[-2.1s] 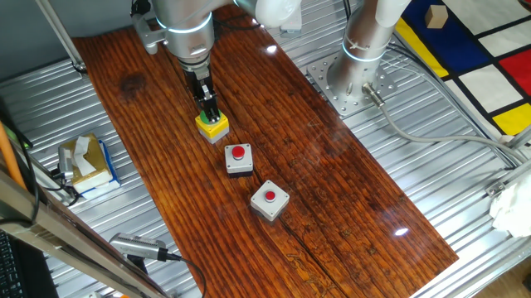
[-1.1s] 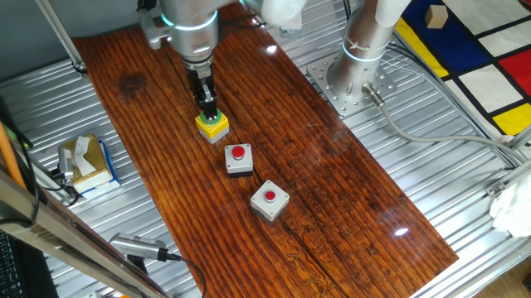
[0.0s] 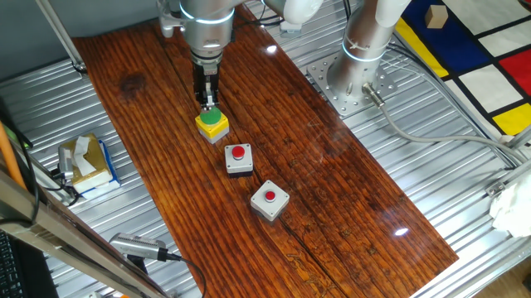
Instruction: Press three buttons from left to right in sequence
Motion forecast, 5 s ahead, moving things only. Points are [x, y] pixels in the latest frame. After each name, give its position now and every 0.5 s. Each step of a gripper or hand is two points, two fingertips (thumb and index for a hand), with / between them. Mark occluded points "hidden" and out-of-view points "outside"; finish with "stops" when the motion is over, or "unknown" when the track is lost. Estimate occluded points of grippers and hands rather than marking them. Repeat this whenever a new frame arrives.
gripper: [204, 110]/[204, 110] [204, 110]/[204, 110] [204, 110]/[204, 110] [201, 102]/[201, 102] [199, 93]/[199, 93] [193, 101]/[193, 101] [197, 110]/[197, 110] [201, 117]/[201, 117] stops

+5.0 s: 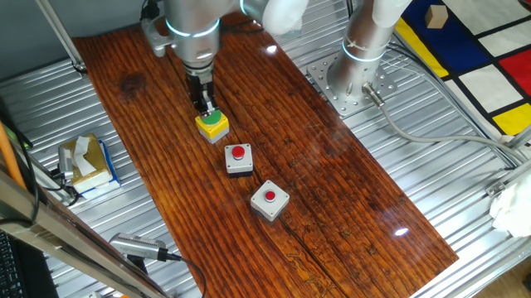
gripper: [204, 116]/[204, 116] [203, 116]/[202, 115] [202, 110]/[196, 103] [196, 106]/[188, 97] [199, 107]/[188, 95] [201, 107]/[192, 93] [203, 107]/[195, 93] [204, 110]/[195, 96] [205, 109]/[196, 96] [205, 110]/[196, 97] [205, 114]/[196, 101]

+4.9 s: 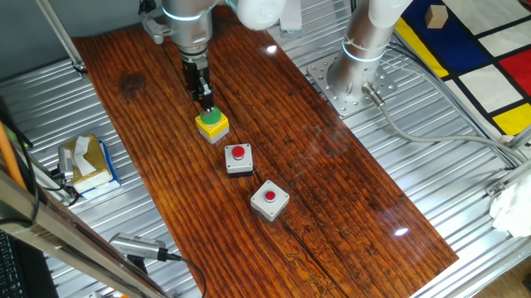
gripper: [205, 113]/[196, 100] [206, 114]/[197, 101] [206, 112]/[197, 99] [206, 112]/[197, 99] [206, 113]/[197, 100] [206, 110]/[197, 98] [205, 107]/[196, 93] [198, 109]/[191, 94] [190, 115]/[185, 99] [185, 122]/[181, 107] [185, 119]/[183, 114]

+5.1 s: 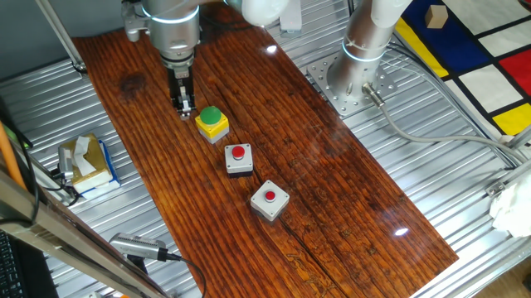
white and black box with red button: [239, 161] [239, 161] [239, 161] [239, 161] [239, 161] [239, 161] [239, 161] [239, 161] [228, 166] hidden hidden
human hand: outside outside outside outside outside outside [189, 195]/[190, 166] [214, 181]/[213, 150] [220, 179]/[222, 144] [143, 228]/[148, 200] [70, 281]/[75, 257]

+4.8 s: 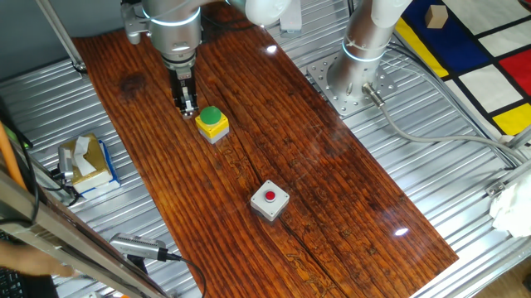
orange box with red button: [125, 296] [125, 296] [125, 296] hidden [181, 189] [209, 179] [230, 167] [239, 159] stops
human hand: [72, 272]/[78, 252] [66, 295]/[70, 265] [57, 296]/[75, 268] outside [172, 204]/[190, 171] [199, 192]/[222, 165] [213, 192]/[230, 170] [180, 210]/[193, 192] [118, 239]/[132, 225] [98, 257]/[114, 245] [78, 275]/[96, 264]

